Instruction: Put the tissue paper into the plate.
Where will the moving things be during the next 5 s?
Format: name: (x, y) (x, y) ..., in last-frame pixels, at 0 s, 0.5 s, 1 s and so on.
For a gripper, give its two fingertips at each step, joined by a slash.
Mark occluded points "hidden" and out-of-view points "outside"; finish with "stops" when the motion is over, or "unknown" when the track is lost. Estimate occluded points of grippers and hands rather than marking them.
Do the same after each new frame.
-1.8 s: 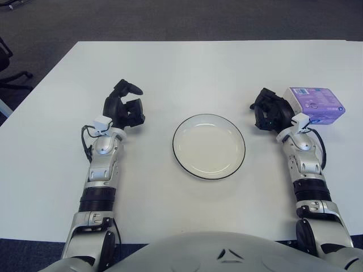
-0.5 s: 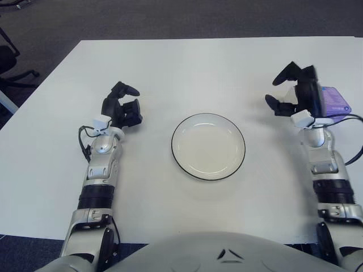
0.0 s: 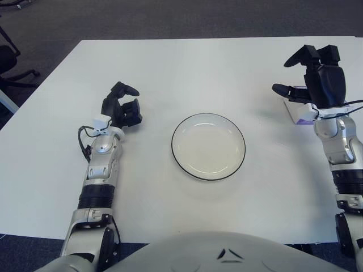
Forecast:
purple tissue pack: (318, 105) (318, 105) (318, 105) (318, 105) (318, 105) (317, 104) (315, 101) (314, 95) (315, 93) (312, 93) (302, 92)
right gripper: (273, 87)/(284, 66) (292, 91)/(298, 60) (307, 97)/(307, 56) (311, 105)/(308, 61) (312, 116)/(306, 74) (309, 124)/(301, 84) (303, 120)/(299, 82) (297, 112)/(302, 74) (295, 109)/(303, 74) (292, 108)/(300, 76) (286, 109)/(291, 78)

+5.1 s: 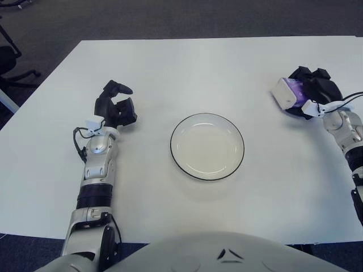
purple tissue pack: (299, 92) (277, 87) (251, 81) (234, 81) (220, 93) (211, 106) (209, 117) (209, 126) (211, 130) (206, 132) (200, 135)
right gripper: (284, 109)/(288, 78) (268, 105)/(268, 72) (245, 103)/(242, 64) (232, 106)/(222, 63) (225, 118)/(203, 80) (221, 131)/(190, 96) (222, 141)/(188, 109) (222, 147)/(187, 119) (226, 152)/(188, 124) (224, 156)/(183, 123) (221, 159)/(176, 121)

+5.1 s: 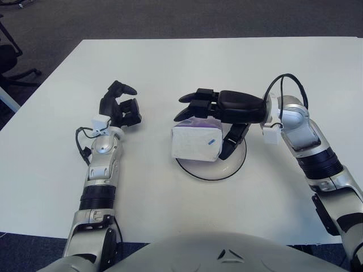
purple tissue pack: (199, 136) (200, 137) (202, 138) (207, 145) (211, 147) stops
right gripper: (221, 159)/(174, 120) (222, 159)/(172, 115) (228, 157)/(176, 111) (242, 148)/(191, 98) (252, 140)/(203, 88) (266, 127)/(221, 76) (273, 123)/(227, 72) (264, 111)/(234, 58) (255, 93)/(251, 55) (259, 81)/(260, 59) (266, 78)/(263, 66)

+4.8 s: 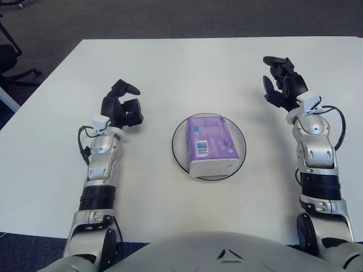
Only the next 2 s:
right gripper: (264, 76)/(263, 59) (268, 81)/(264, 76) (271, 86)/(263, 92) (266, 93)/(259, 100) (265, 95)/(260, 100)

